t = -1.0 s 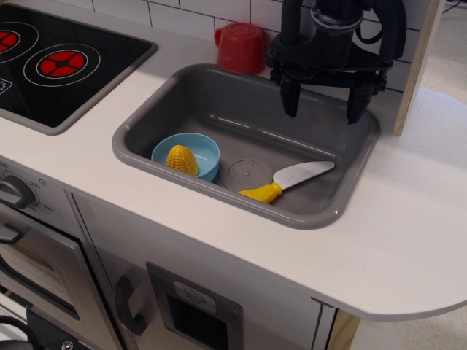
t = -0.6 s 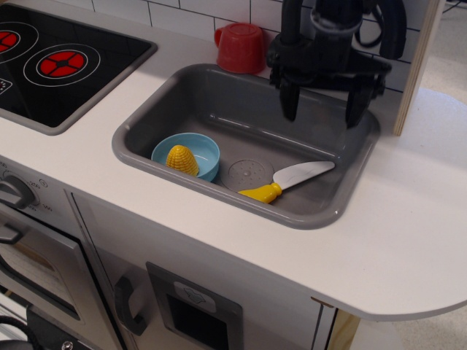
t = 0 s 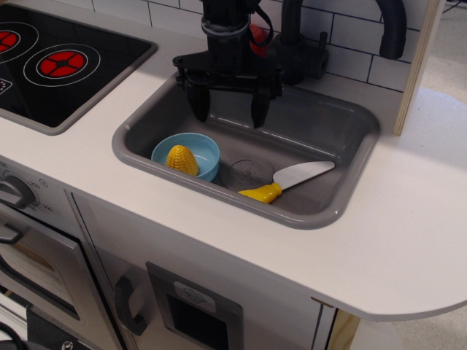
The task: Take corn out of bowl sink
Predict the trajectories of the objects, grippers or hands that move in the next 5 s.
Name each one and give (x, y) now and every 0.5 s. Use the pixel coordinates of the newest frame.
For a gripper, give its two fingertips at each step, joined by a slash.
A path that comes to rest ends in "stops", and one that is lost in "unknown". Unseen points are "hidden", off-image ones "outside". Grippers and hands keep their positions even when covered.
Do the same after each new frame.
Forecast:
yellow toy corn: (182, 162) (182, 162) (182, 162) (182, 162) (182, 162) (181, 161) (180, 163) (194, 137) (256, 124) (309, 154) (324, 163)
black robot gripper: (202, 122)/(257, 128) (150, 123)/(203, 127) (144, 132)/(198, 134) (154, 150)/(206, 152) (153, 159)/(205, 162) (160, 167)/(205, 172) (162, 168)/(198, 173) (174, 146)/(213, 145) (236, 135)/(277, 129) (288, 165)/(331, 160) (304, 174)/(347, 171)

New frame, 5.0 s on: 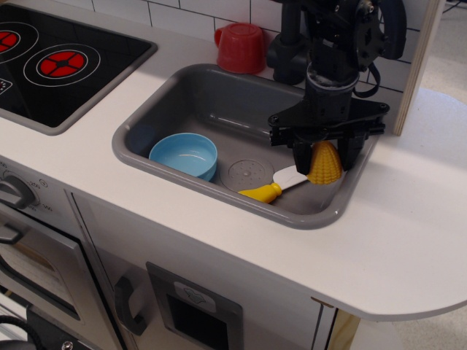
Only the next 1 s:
yellow toy corn: (324, 163) (301, 197) (296, 202)
black robot gripper: (304, 174)/(347, 171) (279, 207)/(323, 206) (259, 209)/(317, 213)

